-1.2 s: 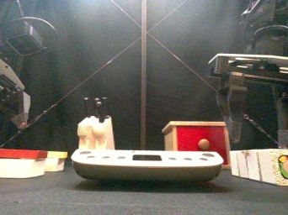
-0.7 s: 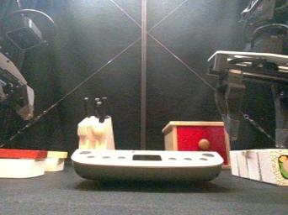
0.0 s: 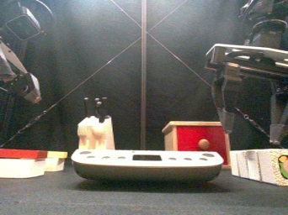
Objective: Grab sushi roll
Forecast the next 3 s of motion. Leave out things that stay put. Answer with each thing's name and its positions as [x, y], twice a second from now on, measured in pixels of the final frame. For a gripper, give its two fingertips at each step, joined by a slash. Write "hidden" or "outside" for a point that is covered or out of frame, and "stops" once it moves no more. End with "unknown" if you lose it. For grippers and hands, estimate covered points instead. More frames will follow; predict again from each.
left gripper: [38, 101]/[13, 78] [37, 103]/[12, 80] [36, 105]/[10, 82] [35, 106]/[10, 83] [35, 107]/[9, 84] stops
right gripper: [228, 132]/[275, 144] [232, 147]/[280, 154] [238, 164]/[286, 165] [240, 167]/[286, 167] [241, 169]/[286, 168] stops

